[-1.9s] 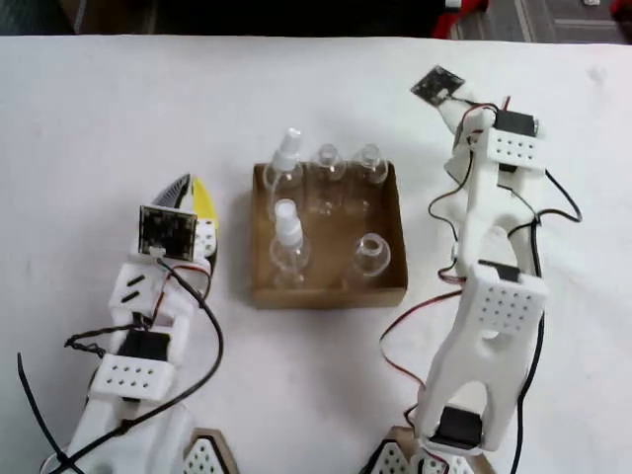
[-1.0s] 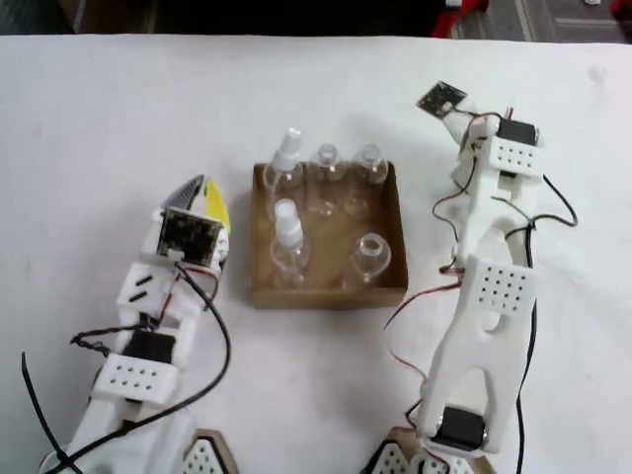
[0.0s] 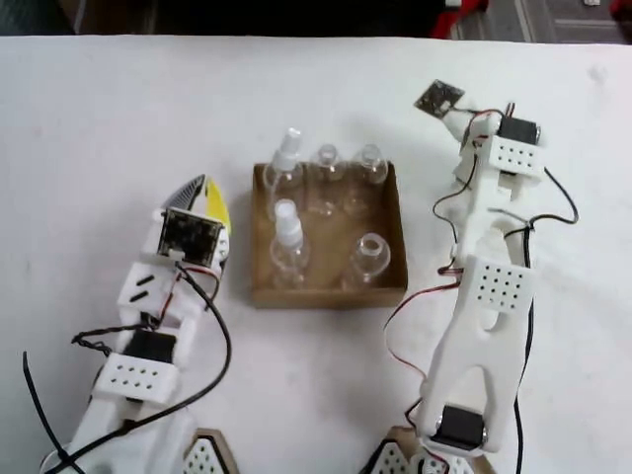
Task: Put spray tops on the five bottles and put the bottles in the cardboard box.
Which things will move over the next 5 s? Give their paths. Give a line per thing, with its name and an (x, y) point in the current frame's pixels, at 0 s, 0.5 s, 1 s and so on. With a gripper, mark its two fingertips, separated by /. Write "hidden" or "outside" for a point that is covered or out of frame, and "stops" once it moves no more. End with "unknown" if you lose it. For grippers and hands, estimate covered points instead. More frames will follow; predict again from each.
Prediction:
white spray top: hidden hidden hidden (469, 28) (466, 51) (454, 83) (428, 99) (352, 51) (356, 60) (366, 66) (375, 70)
right gripper: (482, 200)/(494, 189) (485, 149)/(498, 138) (470, 67)/(487, 57) (444, 6)/(478, 4) (435, 20)/(475, 20) (425, 53)/(464, 53) (402, 70)/(440, 70) (331, 19)/(364, 18) (340, 31)/(371, 33) (354, 39)/(383, 41) (368, 43)/(393, 46)

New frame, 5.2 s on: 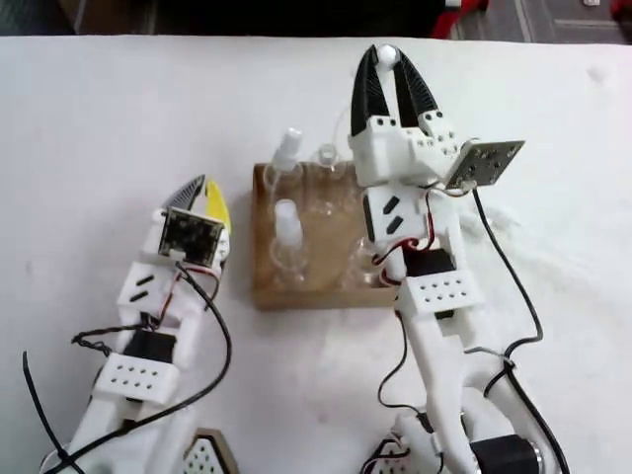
white spray top: (379, 71) (366, 77) (366, 75) (361, 91) (350, 109) (336, 119) (325, 130) (326, 144) (330, 154) stops
right gripper: (373, 45)/(397, 48) (360, 50)/(383, 53) (360, 48)/(383, 51) (355, 65)/(377, 69) (343, 85)/(364, 88) (326, 94)/(347, 95) (313, 106)/(334, 105) (314, 114)/(346, 111) (319, 111)/(372, 104) (338, 99)/(396, 93) (477, 104)/(535, 110)

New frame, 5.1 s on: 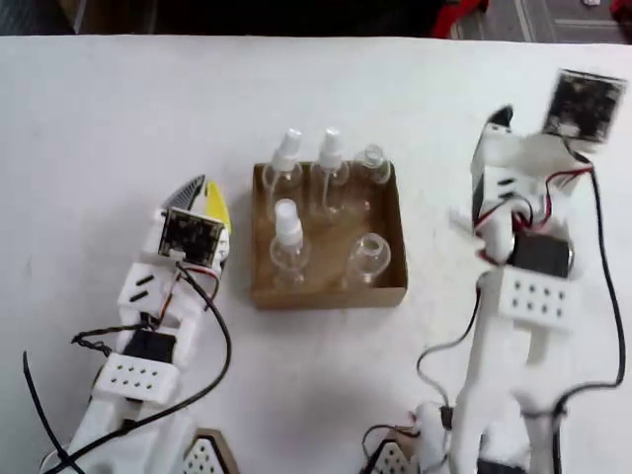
white spray top: hidden hidden hidden hidden hidden hidden hidden (486, 22) (502, 24) (447, 87) (429, 93)
right gripper: (510, 107)/(567, 115) (499, 191)/(544, 170) (487, 216)/(520, 191) (483, 217)/(500, 200) (496, 200)/(508, 186) (502, 159)/(514, 147) (495, 100)/(513, 90) (474, 22)/(501, 16) (484, 0)/(520, 0) (428, 67)/(463, 66) (410, 74)/(444, 73)

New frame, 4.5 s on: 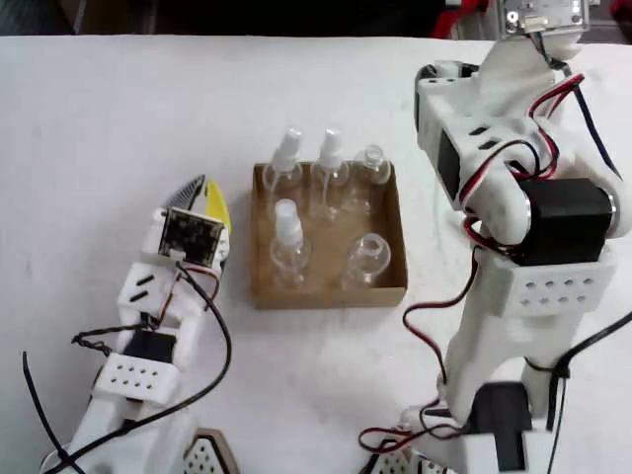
white spray top: (447, 87) (429, 93) (428, 81) (413, 69) (403, 54) (411, 64) (416, 67) (429, 68) (431, 68) (417, 86) (403, 104)
right gripper: (428, 67)/(463, 66) (410, 74)/(444, 73) (413, 55)/(443, 55) (399, 39)/(429, 39) (389, 23)/(419, 23) (401, 37)/(428, 36) (409, 40)/(433, 40) (425, 40)/(447, 41) (427, 40)/(449, 41) (411, 59)/(433, 60) (395, 78)/(416, 78)

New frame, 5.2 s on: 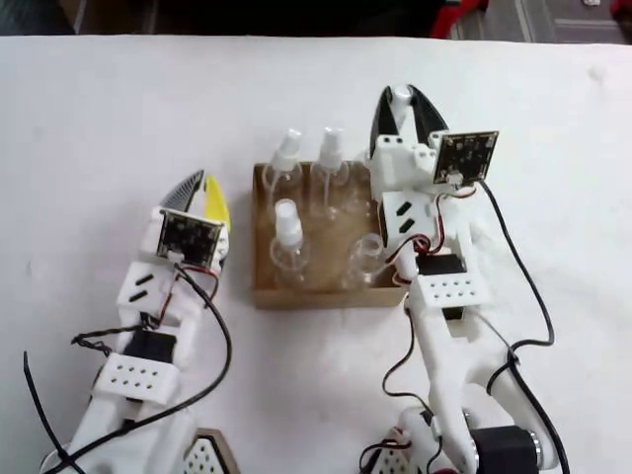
white spray top: (397, 111) (381, 130) (382, 139) (382, 147) (381, 157) (377, 161) stops
right gripper: (388, 86)/(410, 85) (371, 108)/(391, 107) (371, 117)/(392, 115) (370, 125)/(393, 123) (370, 123)/(416, 121) (369, 109)/(418, 105) (468, 115)/(522, 119) (503, 183)/(552, 173) (482, 234)/(523, 206) (466, 235)/(501, 208) (461, 233)/(490, 210)

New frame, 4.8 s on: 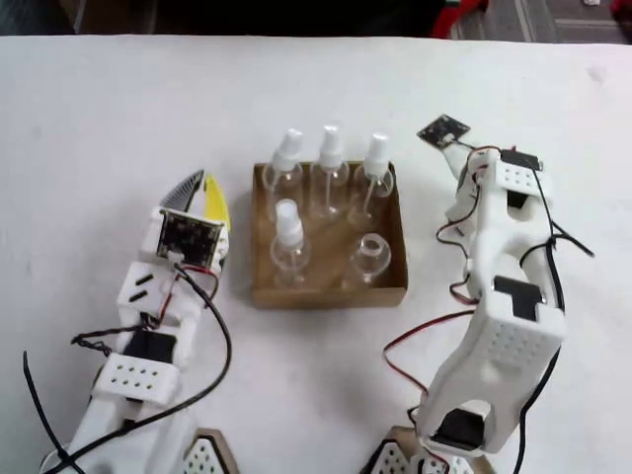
white spray top: hidden hidden hidden hidden hidden hidden hidden (460, 130) (488, 143) (486, 125) (446, 124)
right gripper: (461, 234)/(494, 208) (461, 233)/(484, 213) (461, 231)/(474, 217) (465, 216)/(479, 202) (468, 201)/(485, 186) (468, 198)/(487, 182) (423, 148)/(445, 134) (437, 100)/(472, 91) (475, 112)/(515, 112) (478, 97)/(516, 104) (440, 98)/(476, 106)

